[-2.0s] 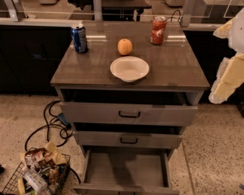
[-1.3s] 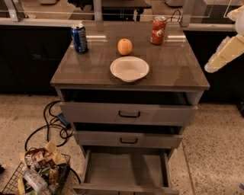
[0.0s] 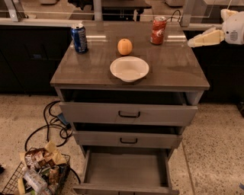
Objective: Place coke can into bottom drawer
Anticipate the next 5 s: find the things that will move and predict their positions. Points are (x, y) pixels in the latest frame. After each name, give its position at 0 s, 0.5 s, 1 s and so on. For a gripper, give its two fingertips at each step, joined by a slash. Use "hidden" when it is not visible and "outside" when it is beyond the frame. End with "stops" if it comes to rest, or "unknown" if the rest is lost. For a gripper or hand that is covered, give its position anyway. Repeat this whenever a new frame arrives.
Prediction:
red coke can: (158, 30) (158, 30) (158, 30) (158, 30) (158, 30) (158, 31) (156, 31) (155, 31) (154, 31) (153, 31) (157, 31)
white robot gripper with yellow fingers: (189, 44)/(222, 12) (183, 42)/(216, 13) (166, 39)/(197, 15) (151, 37)/(179, 19) (148, 38)/(173, 22) (147, 37)/(169, 23) (147, 34)/(163, 24) (147, 31)/(156, 24) (146, 30)/(154, 24) (145, 30)/(153, 24) (149, 30)/(157, 23)

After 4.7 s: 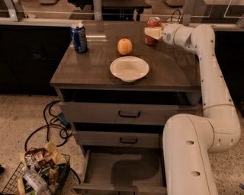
red coke can: (153, 31) (163, 29) (180, 22) (201, 18) (215, 27) (225, 42) (230, 47) (238, 66) (237, 93) (226, 121) (219, 129)
white robot gripper with yellow fingers: (145, 30)/(152, 24) (154, 28)/(162, 21) (171, 23)/(179, 15) (191, 19)/(200, 10) (204, 27)/(214, 18) (213, 42)/(225, 32) (218, 47)/(229, 37) (227, 68)/(239, 56) (227, 97)/(238, 83) (216, 126)/(227, 111) (210, 134)/(221, 118)

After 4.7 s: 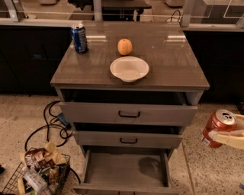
red coke can: (219, 129) (211, 132) (188, 143) (164, 157) (148, 161) (140, 162) (136, 162) (129, 165) (126, 167) (123, 168) (123, 168)
white robot gripper with yellow fingers: (210, 134)/(221, 118) (202, 138)/(213, 122) (180, 149)/(188, 132) (158, 164)/(165, 146) (141, 167)/(148, 150) (133, 167)/(140, 151) (129, 167)/(136, 152) (122, 170)/(129, 156) (120, 171)/(126, 158) (118, 171)/(123, 159) (118, 171)/(123, 160)

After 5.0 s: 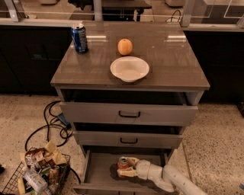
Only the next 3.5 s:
red coke can: (123, 168) (125, 169) (129, 169) (130, 165) (130, 163) (128, 166) (128, 169) (127, 170)
white robot gripper with yellow fingers: (118, 171)/(123, 160) (120, 173)/(125, 161) (124, 172)/(129, 161) (125, 168)/(130, 158) (125, 166)/(130, 156) (123, 168)/(128, 158) (124, 172)/(128, 162) (122, 173)/(127, 163)

